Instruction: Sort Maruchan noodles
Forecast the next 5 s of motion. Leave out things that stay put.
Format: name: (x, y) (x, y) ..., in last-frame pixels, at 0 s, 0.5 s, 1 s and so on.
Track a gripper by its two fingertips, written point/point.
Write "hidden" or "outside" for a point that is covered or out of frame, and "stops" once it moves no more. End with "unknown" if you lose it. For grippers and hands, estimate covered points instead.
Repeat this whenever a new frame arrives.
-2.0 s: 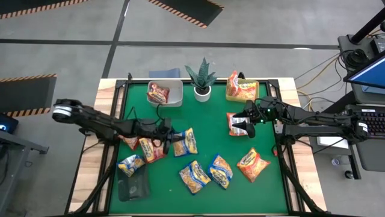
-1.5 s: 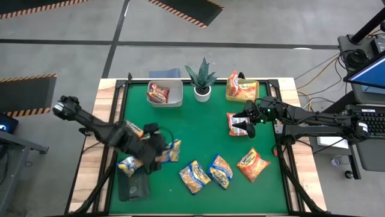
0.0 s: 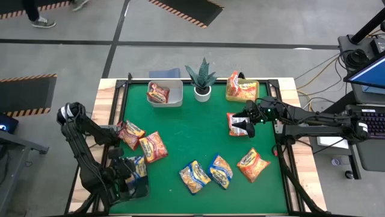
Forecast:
blue noodle packet: (135, 169) (134, 175) (134, 180) stops
red noodle packet: (153, 147) (153, 147) (153, 147) (153, 147) (153, 147) (153, 147) (159, 145) (167, 143) (170, 142) (171, 142) (181, 139)
robot's left gripper: (134, 164)/(135, 167) (129, 168)/(131, 176) (135, 184)/(136, 192) (140, 190)/(141, 195) (165, 167)/(166, 168) (164, 150)/(164, 150) (158, 149)/(158, 149) (183, 131)/(183, 131) (163, 138)/(163, 138) (157, 141)/(157, 141) (179, 130)/(179, 130)
robot's right gripper: (232, 125)/(232, 117) (232, 125)/(232, 117) (232, 125)/(232, 117) (231, 124)/(232, 117) (232, 124)/(232, 116) (232, 124)/(232, 117) (232, 124)/(232, 117) (231, 122)/(233, 117) (226, 120)/(227, 114) (218, 123)/(219, 117) (206, 128)/(208, 123)

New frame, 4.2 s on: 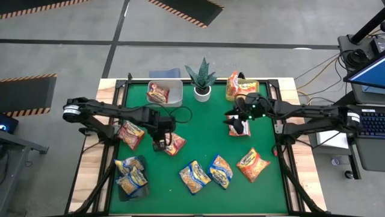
red noodle packet: (170, 142) (172, 142) (187, 136) (188, 136) (188, 136) (187, 136) (187, 135) (187, 137) (191, 134) (196, 129) (196, 129)
robot's left gripper: (162, 138)/(162, 138) (162, 142)/(162, 142) (178, 135)/(178, 135) (178, 142)/(178, 142) (181, 141)/(181, 141) (180, 143)/(180, 143) (181, 143)/(181, 143) (181, 143)/(181, 143) (180, 135)/(180, 135) (185, 127)/(185, 130) (192, 116)/(194, 126)
robot's right gripper: (223, 122)/(224, 115) (214, 124)/(216, 119) (202, 129)/(205, 125) (195, 132)/(200, 127) (191, 132)/(197, 127) (191, 134)/(196, 129) (184, 137)/(188, 132) (185, 136)/(185, 135) (190, 133)/(190, 132) (198, 127)/(199, 126) (199, 129)/(199, 127)

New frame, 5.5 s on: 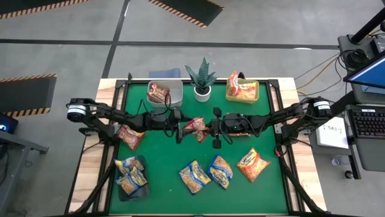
red noodle packet: (197, 130) (198, 128) (199, 124) (169, 94) (169, 90) (171, 89) (173, 91) stops
robot's left gripper: (194, 120)/(196, 130) (195, 124)/(195, 126) (194, 123)/(194, 123) (171, 98)/(171, 98) (166, 87)/(166, 87) (174, 83)/(174, 83) (177, 84)/(177, 84) (178, 86)/(178, 86) (178, 86)/(180, 87) (180, 88)/(182, 89) (183, 90)/(185, 91)
robot's right gripper: (200, 129)/(200, 128) (200, 130)/(200, 127) (202, 126)/(204, 118) (212, 117)/(215, 109) (214, 118)/(217, 109) (216, 116)/(219, 108) (216, 116)/(220, 108) stops

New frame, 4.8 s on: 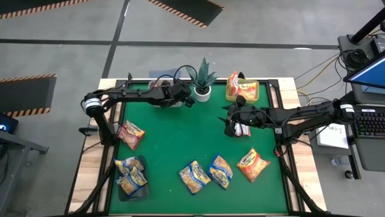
orange noodle packet with white label: (239, 124) (239, 124) (239, 124) (239, 124) (239, 124) (238, 124) (237, 123) (238, 121) (236, 120) (240, 107) (247, 86)
robot's left gripper: (182, 90)/(184, 91) (186, 93)/(188, 95) (198, 129)/(198, 132) (192, 129)/(192, 131) (185, 112)/(185, 114) (174, 89)/(175, 91) (172, 85)/(173, 87) stops
robot's right gripper: (218, 117)/(221, 109) (220, 119)/(224, 112) (222, 127)/(227, 121) (232, 132)/(237, 126) (231, 140)/(232, 132) (240, 137)/(240, 129) (240, 135)/(241, 128) (238, 130)/(239, 126) (235, 129)/(235, 129) (236, 111)/(236, 111) (248, 83)/(248, 83)

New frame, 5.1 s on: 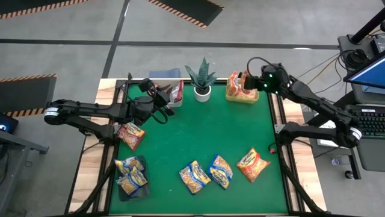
orange noodle packet with white label: (248, 83) (247, 84) (245, 85) (244, 87) (243, 87) (243, 87) (242, 87) (240, 87) (238, 86) (236, 86) (232, 86)
yellow bin: (242, 92) (242, 92) (242, 92) (242, 92) (243, 91) (243, 91) (243, 91) (241, 90) (239, 90) (238, 90) (234, 90)
orange noodle packet: (232, 84) (232, 84) (232, 83) (232, 83) (232, 83) (232, 83) (231, 82) (229, 82) (227, 82) (226, 82) (222, 82)
robot's right gripper: (247, 81)/(247, 81) (240, 82)/(240, 82) (238, 80)/(238, 80) (240, 85)/(240, 85) (246, 85)/(246, 85) (247, 85)/(247, 85) (244, 88)/(244, 88) (240, 81)/(241, 81) (238, 84)/(239, 85) (233, 79)/(237, 79) (233, 81)/(234, 81)

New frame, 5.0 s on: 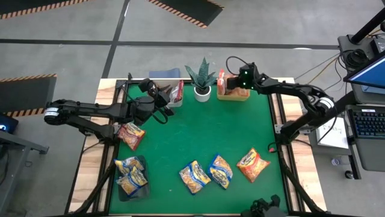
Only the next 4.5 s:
blue noodle packet: (220, 171) (220, 171) (220, 171) (220, 171) (220, 171) (220, 171) (220, 171) (220, 171) (215, 165) (208, 151)
robot's left gripper: (170, 85)/(171, 86) (170, 85)/(171, 86) (170, 85)/(171, 86) (170, 85)/(171, 86) (170, 85)/(171, 86) (179, 93)/(179, 95) (181, 111)/(181, 113) (184, 123)/(185, 125) (195, 140)/(195, 142) (200, 144)/(200, 146)
robot's right gripper: (232, 80)/(233, 80) (228, 73)/(232, 72) (228, 75)/(230, 74) (225, 80)/(226, 79) (227, 75)/(231, 75) (228, 98)/(231, 96) (227, 141)/(228, 139) (224, 168)/(224, 166) (220, 170)/(220, 168) (209, 146)/(210, 144)

